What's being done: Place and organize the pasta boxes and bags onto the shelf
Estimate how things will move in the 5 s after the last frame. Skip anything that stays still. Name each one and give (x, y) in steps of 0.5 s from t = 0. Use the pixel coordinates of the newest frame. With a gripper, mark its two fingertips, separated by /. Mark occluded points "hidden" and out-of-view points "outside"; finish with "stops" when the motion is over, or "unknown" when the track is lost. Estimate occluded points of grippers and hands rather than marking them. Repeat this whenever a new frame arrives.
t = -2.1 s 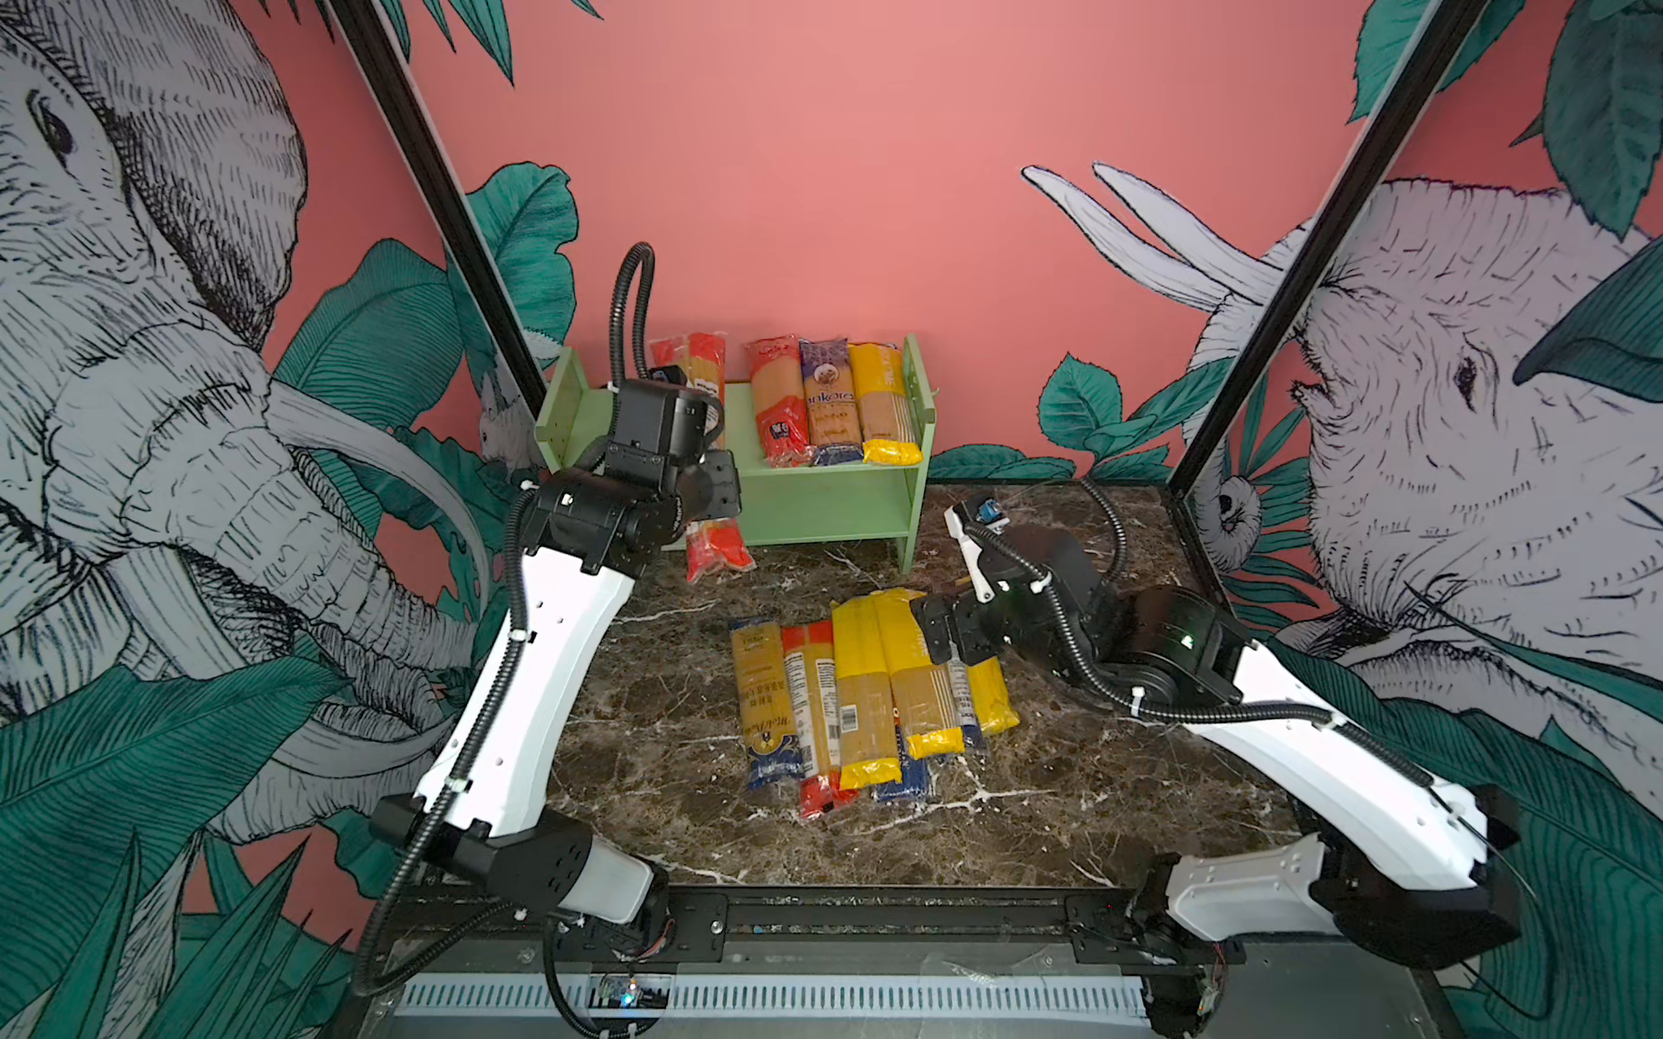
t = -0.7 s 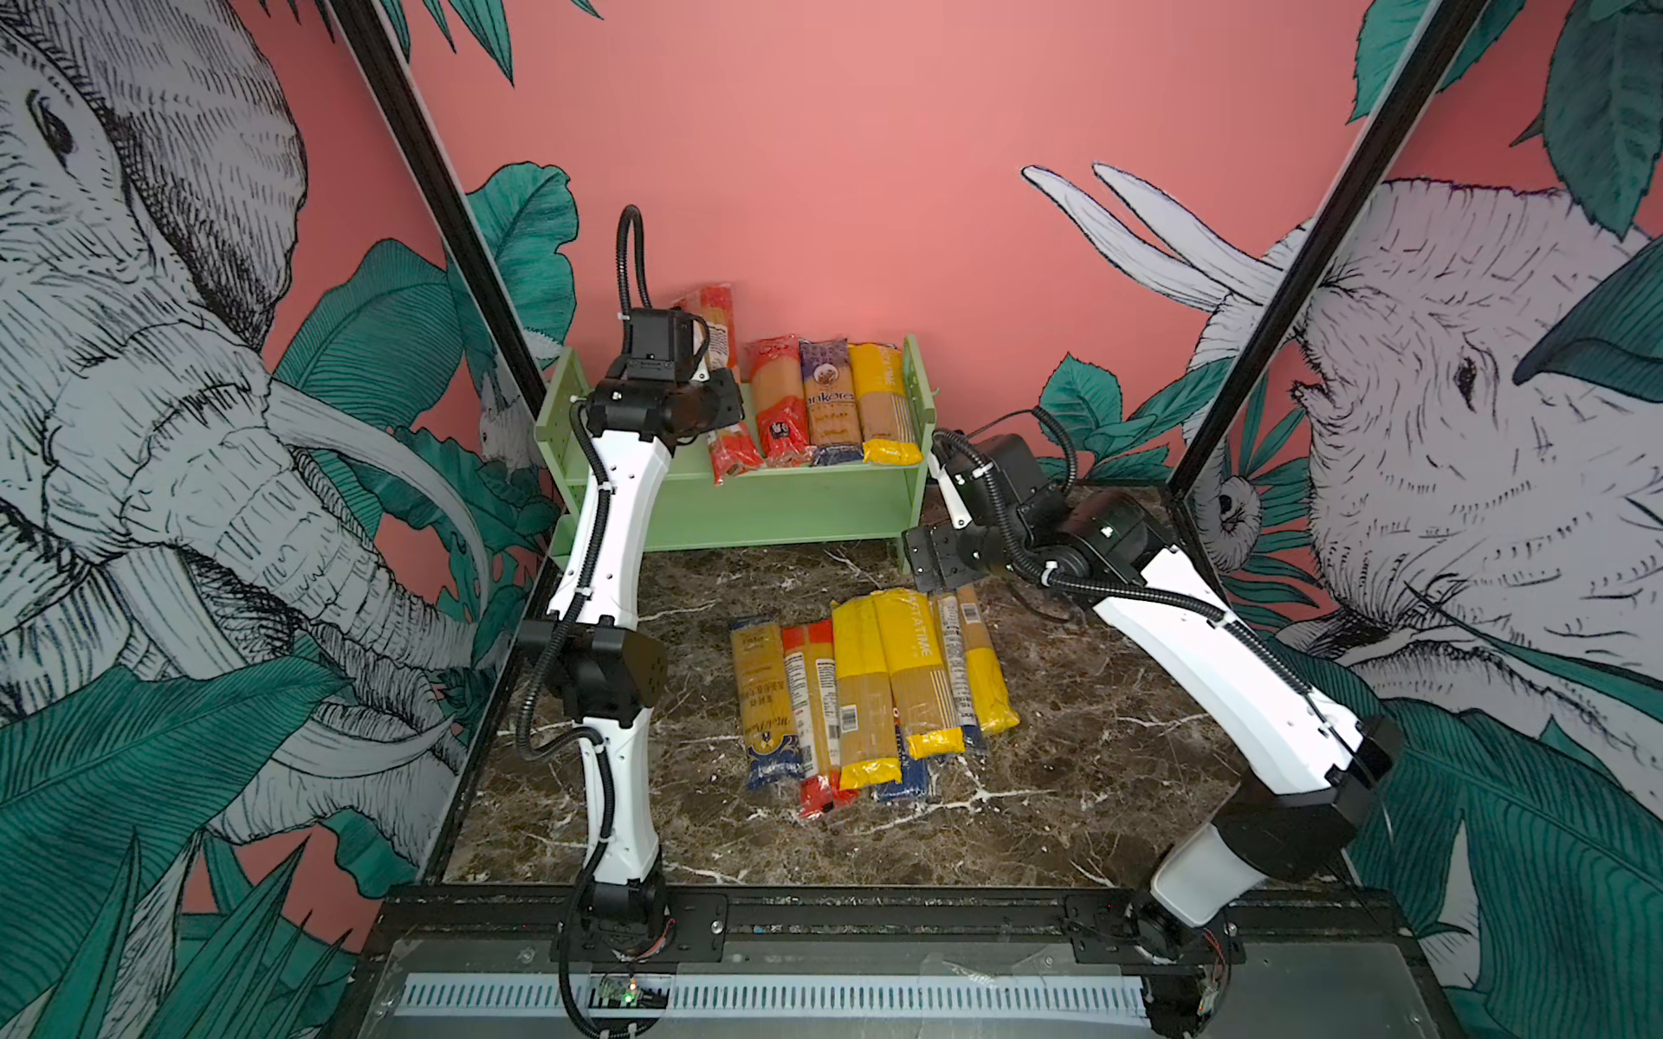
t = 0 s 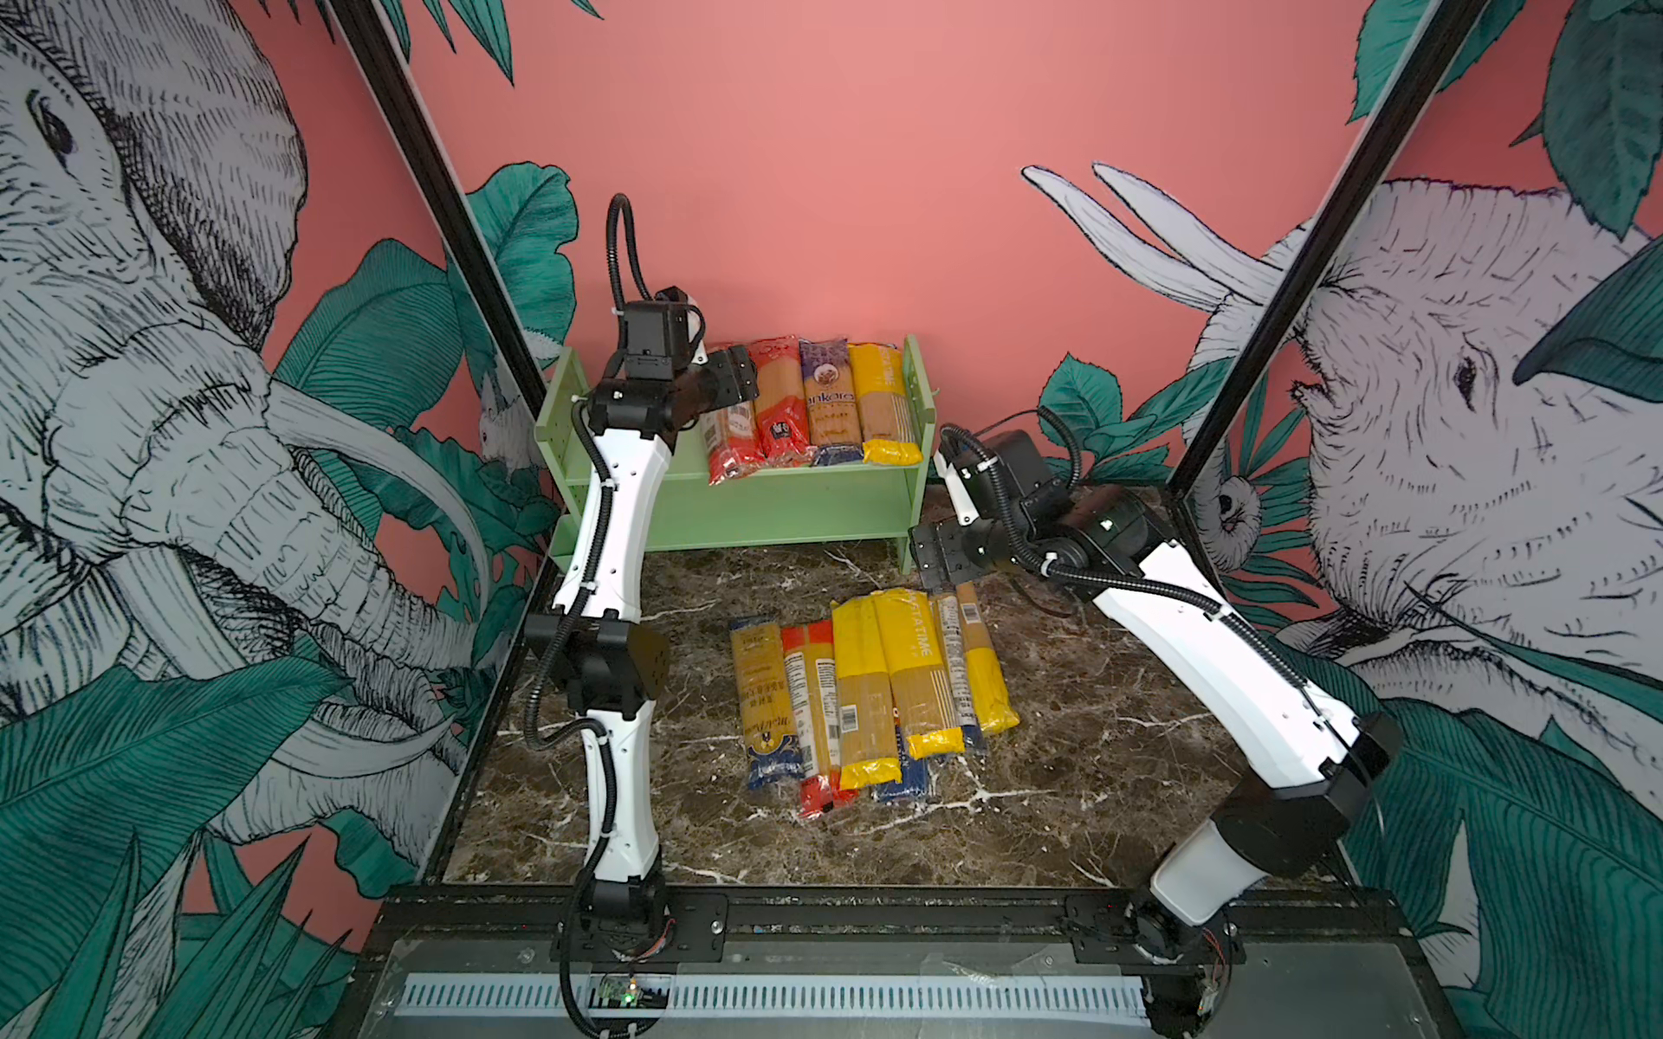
robot's left gripper: (706, 382)/(757, 368) (702, 390)/(756, 375) (716, 505)/(780, 497) (737, 686)/(800, 681) (735, 748)/(797, 738) (748, 751)/(810, 739) (747, 745)/(806, 728) (732, 757)/(790, 737) (736, 742)/(791, 724) (751, 733)/(776, 724) (746, 744)/(766, 737)
robot's right gripper: (914, 550)/(985, 527) (921, 567)/(991, 543) (949, 610)/(1019, 588) (926, 666)/(991, 637) (924, 680)/(988, 651) (930, 678)/(997, 651) (932, 671)/(1001, 644) (909, 667)/(976, 638) stops

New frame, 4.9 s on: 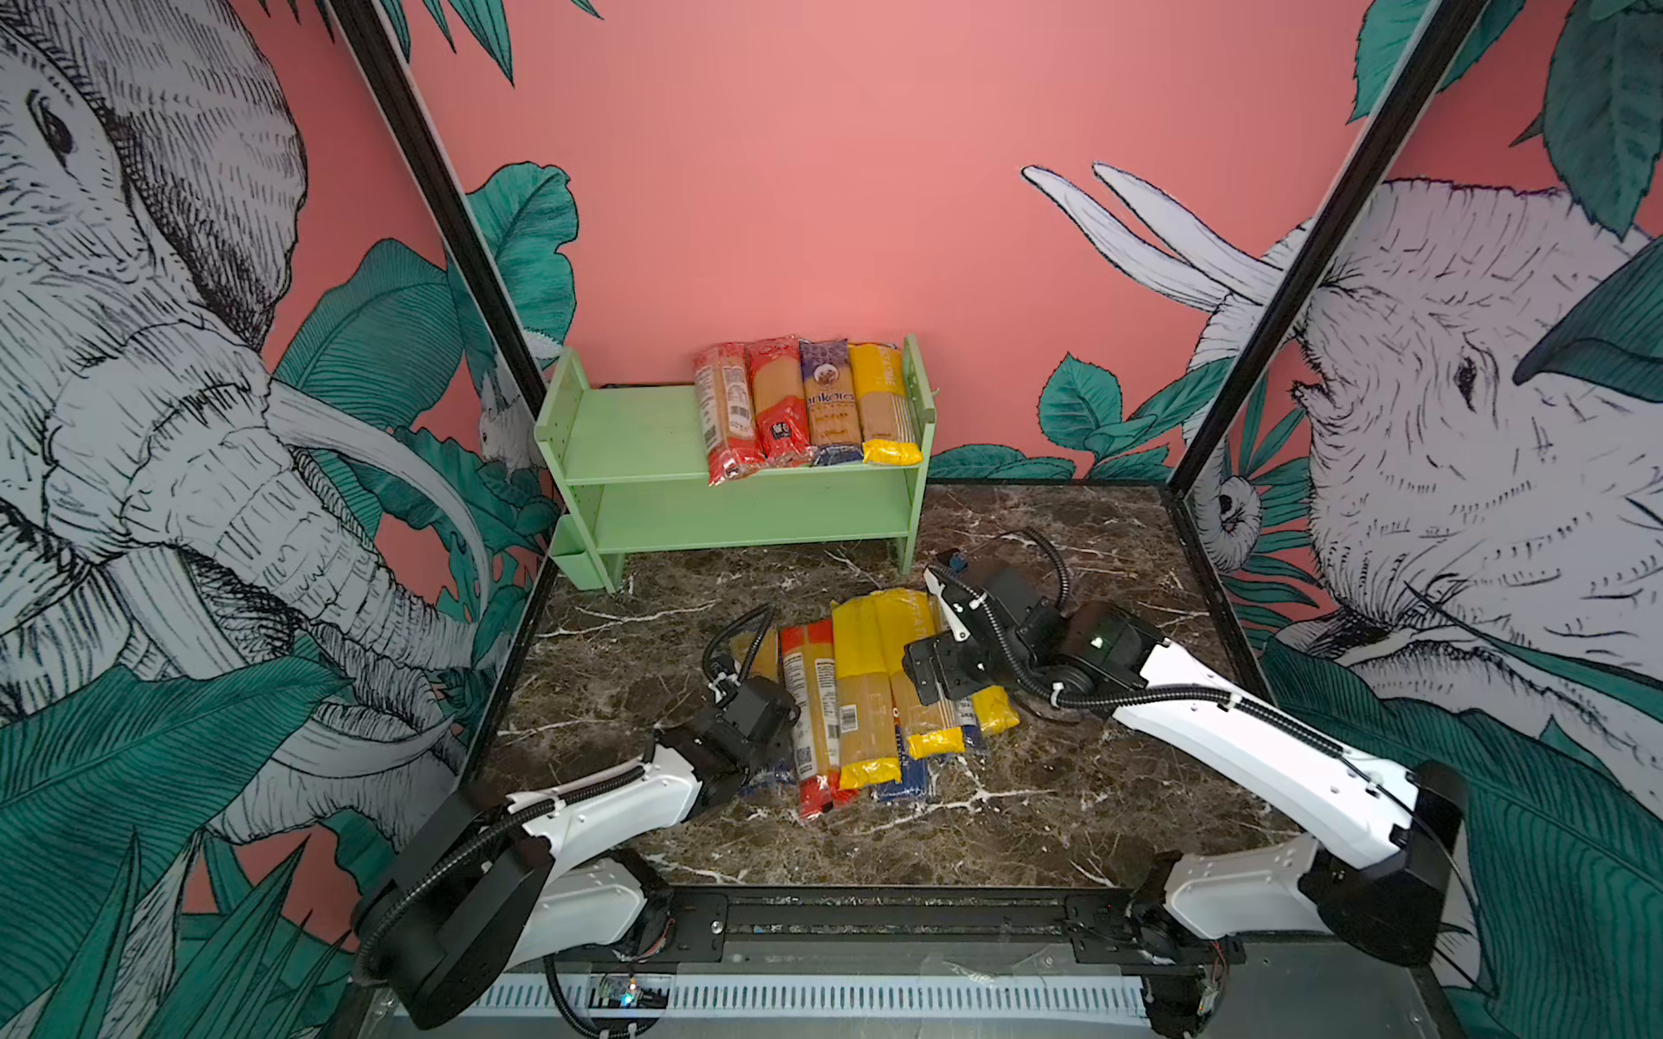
orange pasta bag with blue end: (761, 707) (728, 737) (697, 728) (673, 667) (660, 542) (652, 458) (663, 422) (670, 402) (671, 408) stops
robot's left gripper: (753, 737)/(773, 730) (716, 767)/(738, 761) (687, 751)/(711, 745) (649, 696)/(676, 692) (633, 560)/(662, 556) (634, 465)/(659, 460) (656, 414)/(677, 408) (666, 420)/(686, 414) (663, 423)/(684, 416) (639, 410)/(691, 393) (610, 460)/(670, 439)
robot's right gripper: (906, 665)/(972, 638) (902, 663)/(968, 636) (894, 653)/(960, 627) (893, 646)/(959, 619) (893, 633)/(960, 605) (897, 602)/(965, 574) (898, 584)/(965, 561) (897, 586)/(961, 565) (898, 585)/(963, 564) (907, 589)/(972, 568) (926, 602)/(993, 583)

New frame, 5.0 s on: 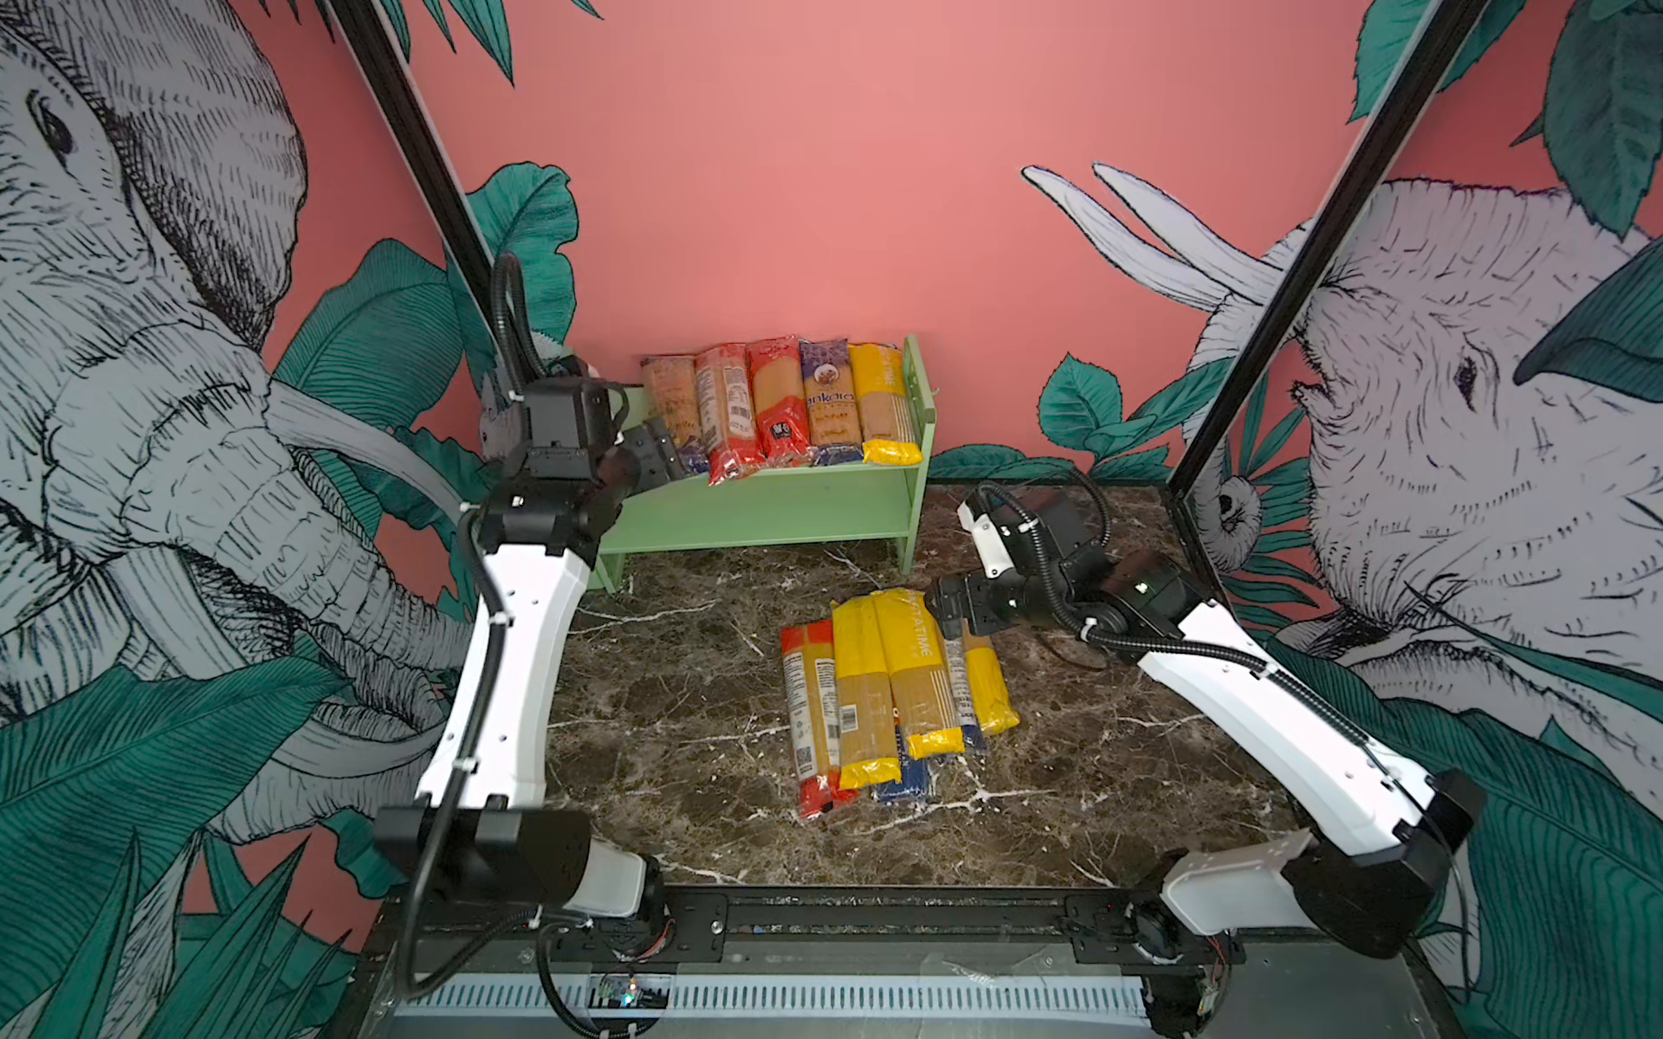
red-ended spaghetti bag: (816, 717) (816, 717) (816, 717) (816, 717) (811, 714) (791, 709) (790, 709) (790, 709) (786, 712) (777, 720) (768, 728)
robot's left gripper: (610, 460)/(670, 439) (681, 609)/(741, 593) (767, 720)/(822, 717) (785, 745)/(838, 741) (789, 753)/(829, 748) (737, 751)/(790, 741) (744, 742)/(809, 735) (753, 741)/(817, 738) (767, 724)/(817, 721) (802, 706)/(817, 704) (767, 739)/(783, 739)
robot's right gripper: (926, 602)/(993, 583) (938, 660)/(1006, 634) (953, 693)/(1023, 666) (955, 694)/(1026, 667) (956, 693)/(1026, 666) (954, 692)/(1025, 664) (949, 690)/(1019, 662) stops

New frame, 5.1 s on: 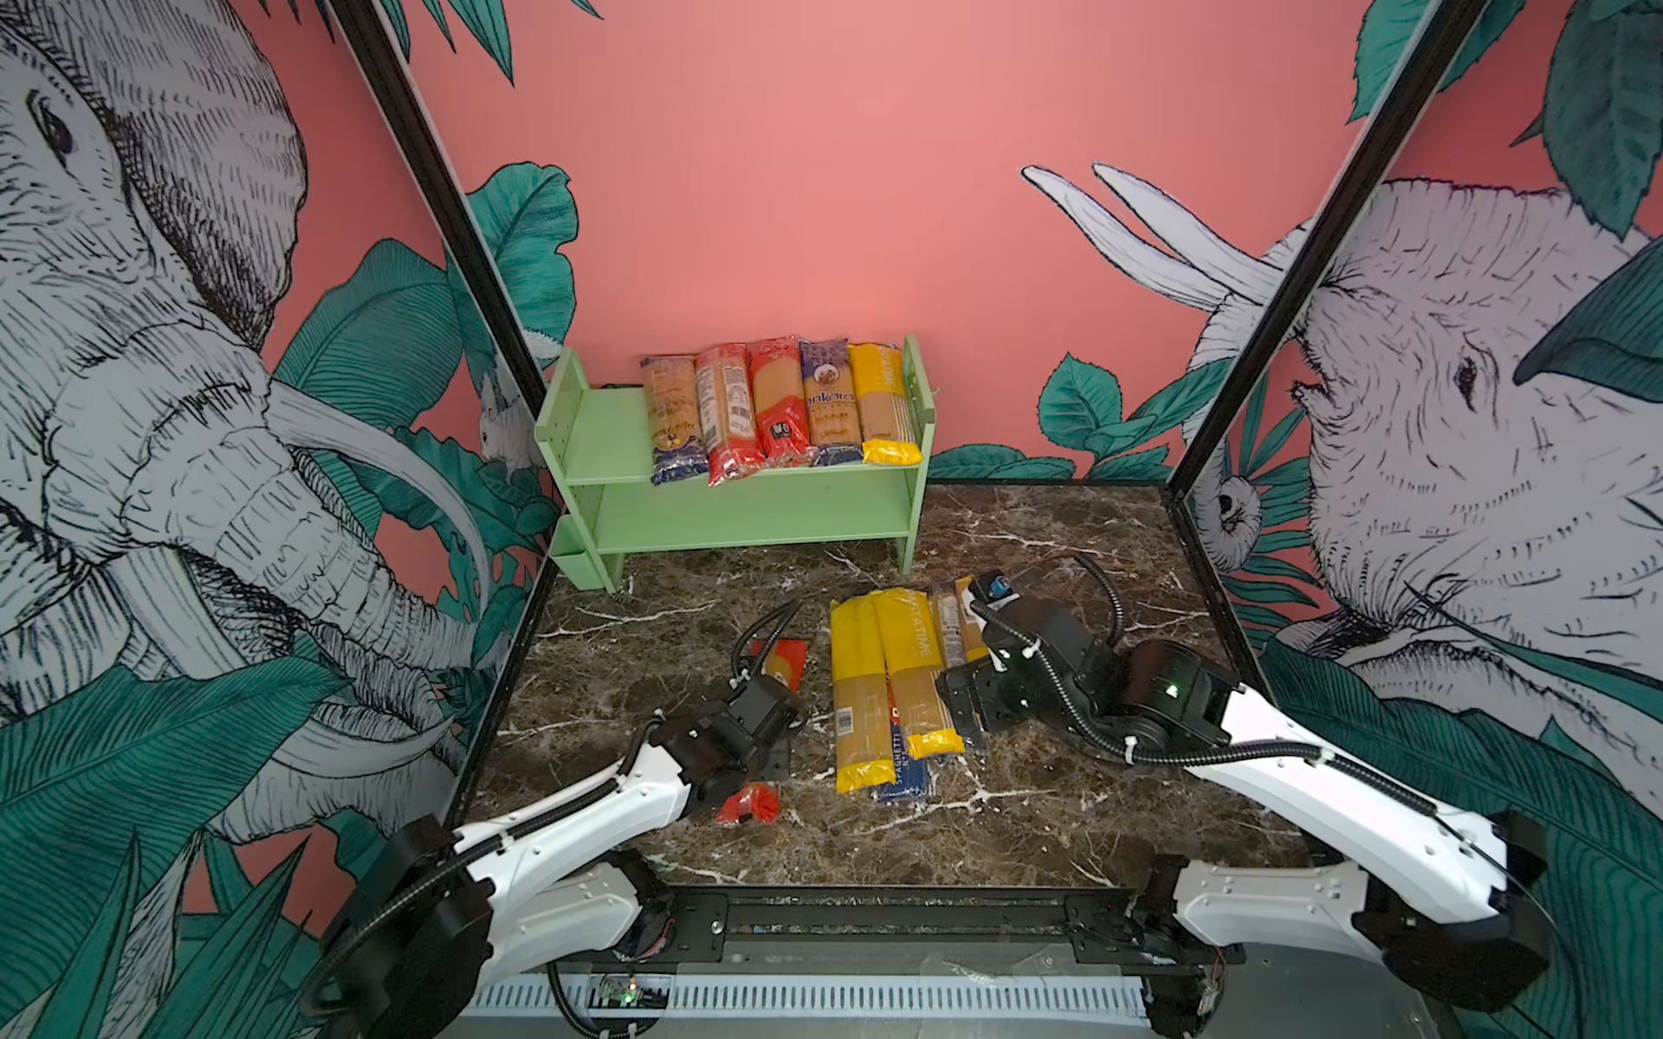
red-ended spaghetti bag: (766, 730) (722, 706) (668, 657) (638, 523) (605, 415) (613, 391) (602, 387) (611, 402) (618, 413) stops
robot's left gripper: (756, 744)/(773, 744) (719, 729)/(737, 729) (659, 675)/(680, 675) (668, 527)/(692, 529) (601, 425)/(623, 422) (606, 411)/(624, 408) (600, 400)/(617, 396) (581, 383)/(629, 373) (584, 395)/(638, 383) (646, 527)/(702, 515) (746, 687)/(794, 685)
robot's right gripper: (938, 686)/(1008, 657) (933, 680)/(1002, 649) (930, 667)/(1000, 636) (927, 642)/(997, 609) (898, 603)/(966, 570) (891, 568)/(956, 544) (878, 569)/(940, 548) (879, 564)/(942, 544) (912, 583)/(976, 563) (945, 656)/(1012, 631) (966, 706)/(1036, 680)

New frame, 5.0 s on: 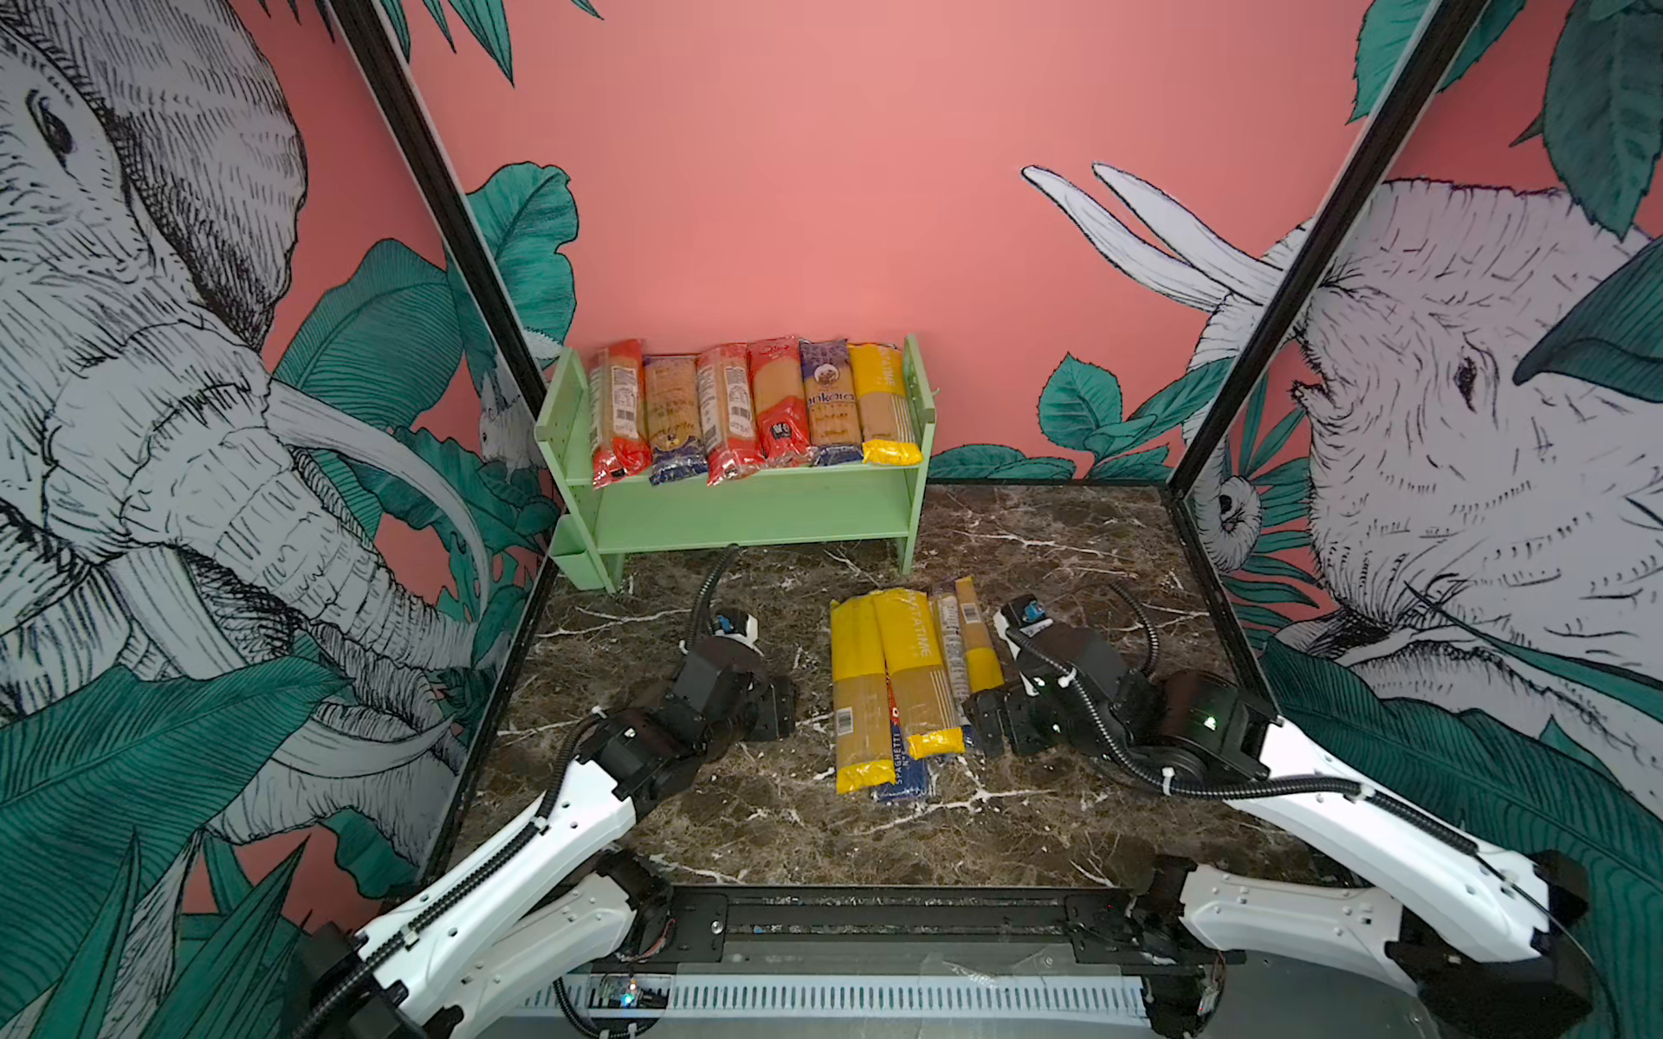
yellow spaghetti bag: (863, 694) (863, 694) (863, 694) (863, 694) (863, 694) (857, 696) (845, 700) (833, 704) (813, 712) stops
robot's left gripper: (750, 693)/(798, 691) (798, 711)/(844, 711) (819, 722)/(872, 721) (832, 726)/(890, 727) (841, 730)/(895, 731) (853, 728)/(885, 728) (857, 723)/(869, 723) (823, 746)/(835, 747) (793, 754)/(819, 755) (781, 774)/(830, 777) (777, 784)/(826, 786)

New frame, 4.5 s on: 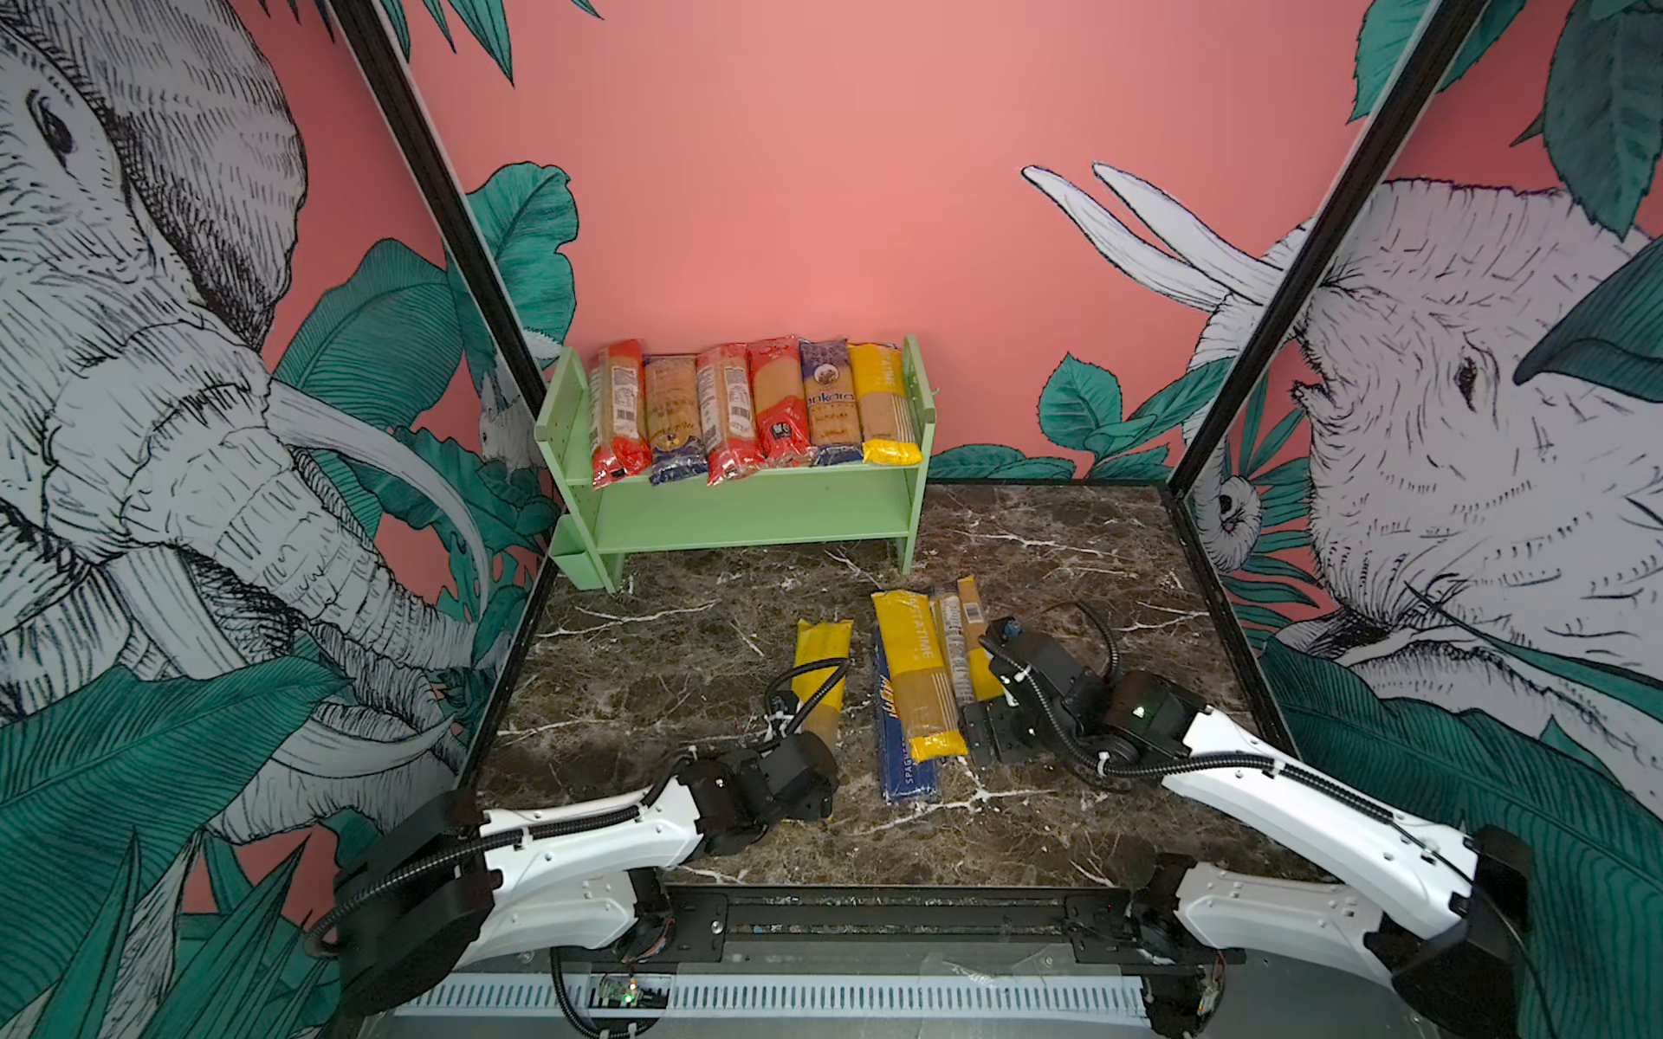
yellow spaghetti bag: (813, 714) (813, 713) (810, 712) (760, 717) (741, 681) (706, 649) (671, 618) (658, 590) (660, 564) (654, 551) (647, 538)
robot's left gripper: (781, 772)/(829, 775) (776, 785)/(826, 787) (795, 774)/(805, 774) (737, 779)/(748, 780) (721, 743)/(733, 744) (687, 706)/(699, 706) (676, 673)/(688, 672) (662, 644)/(674, 642) (654, 610)/(664, 608) (646, 579)/(657, 577) (641, 565)/(651, 563)
robot's right gripper: (962, 727)/(1029, 705) (967, 732)/(1033, 710) (966, 731)/(1034, 710) (957, 719)/(1025, 696) (930, 708)/(995, 683) (914, 685)/(979, 656) (917, 671)/(981, 643) (923, 662)/(986, 637) (927, 656)/(989, 635) (923, 637)/(984, 620) (927, 622)/(988, 604)

